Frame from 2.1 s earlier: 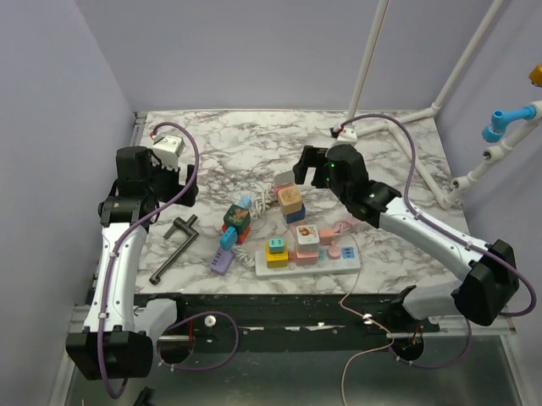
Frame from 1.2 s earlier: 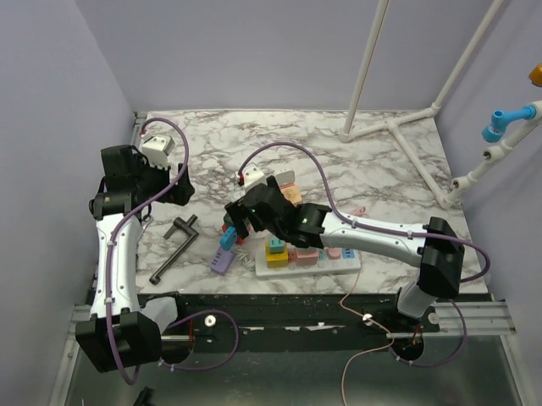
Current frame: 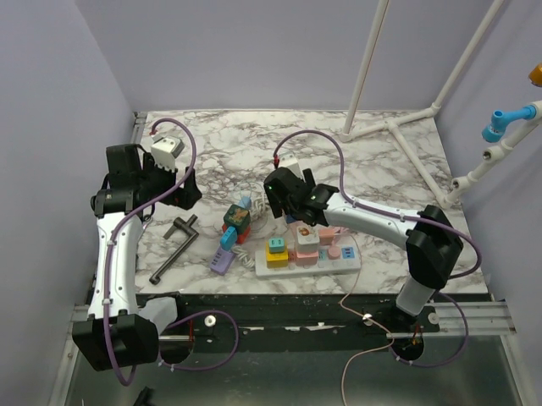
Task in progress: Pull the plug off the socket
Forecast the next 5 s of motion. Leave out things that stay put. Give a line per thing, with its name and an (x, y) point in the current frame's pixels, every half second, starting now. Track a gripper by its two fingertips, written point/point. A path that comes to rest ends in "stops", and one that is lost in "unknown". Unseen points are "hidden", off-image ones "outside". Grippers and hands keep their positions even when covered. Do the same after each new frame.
white power strip: (308, 261) (307, 256) (305, 245) (306, 238) (306, 238) (305, 238) (304, 239) (304, 239) (304, 239) (304, 239) hidden
yellow cube socket: (276, 255) (276, 248) (276, 231) (278, 220) (278, 220) (276, 222) (275, 224) (275, 224) hidden hidden hidden
teal plug: (276, 245) (276, 237) (277, 217) (279, 205) (279, 205) (278, 208) (277, 211) hidden (279, 211) (279, 211) hidden
white cube socket with picture: (307, 237) (307, 232) (308, 218) (309, 208) (309, 208) hidden hidden hidden (308, 211) stops
pink charger plug: (326, 236) (326, 232) (326, 221) (327, 212) (327, 212) hidden hidden hidden (326, 217) stops
pink cube socket: (307, 255) (306, 250) (304, 236) (305, 227) (305, 227) (304, 229) (302, 232) hidden hidden hidden hidden
dark green cube socket: (237, 217) (240, 208) (246, 187) (249, 178) (249, 178) (249, 178) (249, 178) (249, 178) (249, 178) (249, 178) hidden
red cube socket: (238, 231) (241, 222) (248, 203) (251, 194) (251, 194) (251, 194) (251, 194) hidden hidden (251, 194) hidden
bright blue plug adapter: (229, 238) (230, 227) (234, 203) (236, 194) (236, 194) (236, 194) (236, 194) (236, 194) (236, 194) hidden hidden
purple power strip: (229, 250) (231, 239) (235, 218) (237, 209) (237, 209) (237, 209) (237, 209) (237, 209) (235, 211) hidden hidden
light blue charger: (245, 203) (249, 195) (258, 176) (261, 167) (261, 167) (261, 167) (261, 167) hidden (261, 167) stops
tan and blue cube socket stack: (293, 206) (293, 206) hidden hidden (303, 176) stops
coiled pink cord: (343, 228) (347, 228) (353, 226) (353, 222) (353, 222) hidden hidden hidden (353, 220) stops
coiled white cord: (263, 201) (264, 194) (270, 181) (274, 174) stops
robot's left gripper: (175, 183)/(201, 193) (178, 181)/(204, 192) (182, 182)/(208, 195) (191, 189)/(216, 203) (195, 188)/(219, 203) (200, 185)/(223, 204) (198, 190)/(220, 209) (181, 187)/(205, 201) stops
robot's right gripper: (281, 204)/(306, 195) (284, 193)/(303, 187) (290, 172)/(309, 168) (292, 162)/(319, 156) (289, 183)/(318, 176) (281, 208)/(310, 199) (271, 191)/(301, 181) (243, 215)/(270, 200) (228, 213)/(252, 198) (231, 223)/(253, 209) (232, 225)/(253, 212)

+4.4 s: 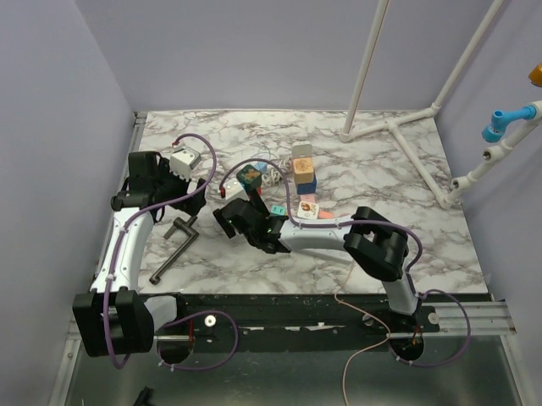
coiled pink cord: (353, 220) (356, 220) (359, 220) hidden (354, 223) (354, 223) (354, 223) hidden hidden hidden (357, 238)
robot's left gripper: (181, 187)/(205, 201) (181, 187)/(205, 202) (183, 190)/(207, 205) (207, 192)/(226, 217) (238, 211)/(241, 247) (267, 215)/(266, 248) (276, 209)/(275, 242) (259, 209)/(265, 241) (247, 210)/(257, 241) (253, 211)/(262, 241) (268, 205)/(273, 235)
robot's right gripper: (229, 219)/(252, 205) (233, 223)/(254, 210) (231, 220)/(258, 203) (312, 206)/(343, 207) (331, 202)/(361, 209) (325, 190)/(354, 194) (302, 208)/(331, 203) (283, 200)/(308, 187) (271, 215)/(290, 200) (275, 211)/(278, 208) (274, 216)/(280, 210)

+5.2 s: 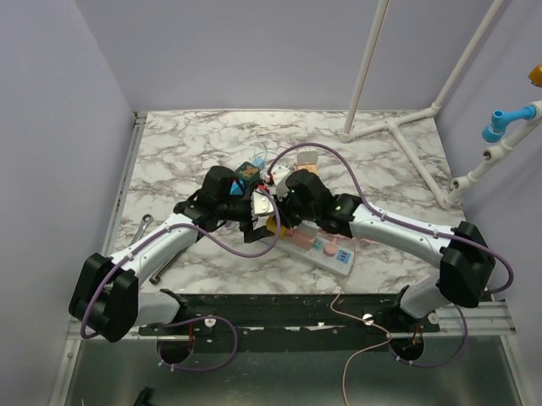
yellow cube socket: (278, 224) (279, 223) (281, 223) (281, 224) (281, 224) (278, 224) (276, 221) (273, 213) (269, 215) (262, 218) (252, 213)
teal plug: hidden hidden hidden hidden hidden hidden hidden (282, 206) (279, 206) (273, 208) (287, 190)
robot's left gripper: (272, 203)/(274, 234) (275, 206)/(272, 236) (283, 205)/(275, 230) (285, 206)/(276, 234) (287, 205)/(279, 234) (278, 199)/(273, 229) (274, 204)/(270, 233) (285, 202)/(280, 230) (276, 209)/(271, 230) (265, 210)/(262, 233) (252, 214)/(251, 235)
robot's right gripper: (276, 216)/(281, 209) (279, 214)/(285, 208) (281, 212)/(287, 206) (282, 214)/(288, 208) (282, 213)/(288, 207) (278, 215)/(283, 208) (281, 216)/(286, 209) (275, 210)/(280, 202) (274, 210)/(279, 201) (268, 212)/(272, 203) (291, 194)/(296, 184)

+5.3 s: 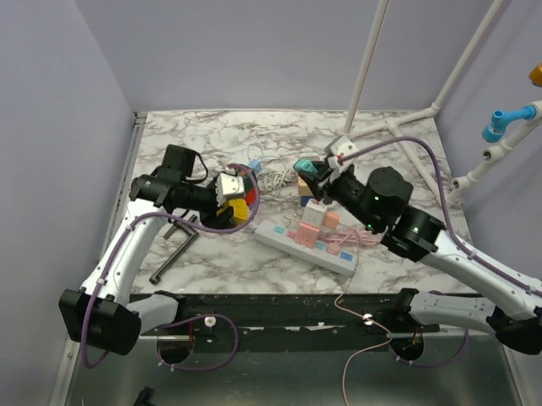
yellow cube socket: (238, 210) (191, 163) (186, 179) (182, 192) stops
teal plug: (305, 167) hidden hidden (379, 206) (384, 208) (385, 209) (385, 209) hidden hidden hidden hidden
dark green cube socket: (243, 177) (243, 177) (243, 177) (243, 177) (243, 177) (243, 177) (243, 177) (243, 176) (241, 174) (238, 171) (235, 169)
bright blue plug adapter: hidden (232, 194) (232, 194) (232, 194) (232, 194) (232, 194) (232, 194) (231, 193) (230, 190) (227, 187) (223, 184)
robot's left gripper: (234, 204)/(237, 224) (179, 160)/(193, 170) (171, 179)/(185, 186) (176, 186)/(190, 194) (173, 183)/(194, 197) (182, 156)/(200, 184) (263, 231)/(252, 261) (286, 229)/(275, 257) (294, 214)/(289, 233) (282, 224)/(280, 231) (280, 221)/(279, 227)
robot's right gripper: (302, 169)/(310, 162) (353, 159)/(362, 160) (375, 185)/(383, 188) (380, 197)/(387, 200) (383, 198)/(397, 205) (372, 184)/(390, 192) (344, 177)/(363, 182) (327, 190)/(342, 188) (325, 191)/(341, 190) (321, 196)/(338, 194) (310, 210)/(327, 201)

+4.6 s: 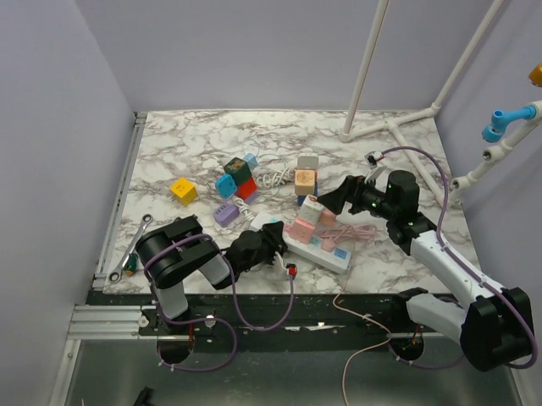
white cube socket with picture: (311, 209) (309, 209) (308, 210) (307, 210) (307, 210) (307, 213) (308, 217) (315, 208) (329, 172) stops
pink cube socket: (302, 230) (300, 231) (298, 231) (296, 232) (296, 233) (296, 236) (296, 240) (299, 240) (300, 237) (303, 234) (305, 233)
dark green cube socket: (237, 170) (235, 168) (232, 167) (230, 166) (228, 167) (222, 177) (217, 187) stops
red cube socket: (246, 187) (244, 186) (242, 184) (241, 184) (240, 184) (237, 189) (235, 195) stops
bright blue plug adapter: (225, 185) (223, 183) (220, 181) (218, 180) (216, 182) (214, 192) (212, 204) stops
purple power strip: (235, 206) (234, 206) (234, 205) (234, 205) (234, 206) (239, 210) (243, 214) stops
light blue charger: (250, 161) (247, 159) (245, 158) (243, 157) (240, 158) (235, 167) (229, 178) stops
coiled pink cord: (350, 233) (348, 233) (347, 233) (347, 234) (348, 236) (348, 240) (349, 244) stops
robot's left gripper: (282, 223)/(280, 229) (280, 221)/(278, 226) (279, 221)/(277, 226) (279, 221)/(277, 226) (279, 222)/(277, 227) (280, 222)/(278, 227) (279, 229)/(276, 233) (281, 229)/(278, 233) (280, 231)/(276, 235) (287, 222)/(274, 235) (271, 230)/(259, 243)
robot's right gripper: (319, 198)/(336, 193) (309, 212)/(326, 203) (301, 219)/(318, 204) (299, 222)/(312, 209) (301, 221)/(312, 210) (304, 220)/(315, 209) (306, 226)/(317, 216) (311, 225)/(322, 216) (323, 179)/(337, 170) stops

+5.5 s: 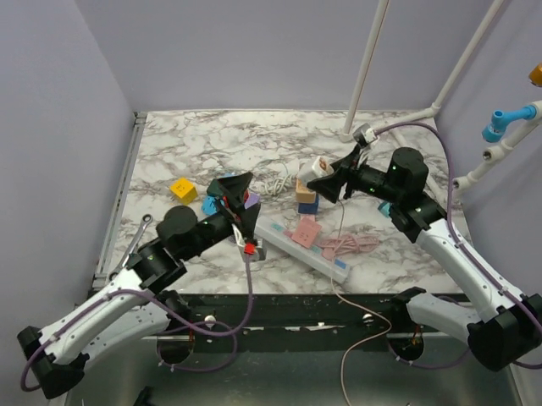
white cube socket with picture: (315, 171) (292, 199) (282, 218) (280, 223) (280, 225) (280, 228) (275, 228) (269, 233) (267, 230) (265, 226) (263, 223)
pink charger plug: hidden hidden hidden hidden hidden (296, 228) (291, 228) (289, 235) (287, 230) (285, 228) (284, 226)
robot's left gripper: (256, 177)/(262, 207) (273, 213)/(269, 249) (275, 204)/(274, 242) (280, 216)/(274, 247) (277, 220)/(273, 244) (277, 219)/(272, 244) (272, 219)/(267, 244) (266, 225)/(261, 250) (264, 220)/(259, 245) (263, 214)/(258, 239) (251, 209)/(248, 234)
robot's right gripper: (309, 183)/(319, 170) (287, 213)/(294, 194) (278, 234)/(284, 212) (268, 239)/(274, 216) (273, 241)/(279, 217) (275, 244)/(285, 211) (287, 249)/(299, 215) (280, 241)/(289, 210) (275, 230)/(276, 226) (279, 228)/(281, 220) (282, 230)/(285, 222)

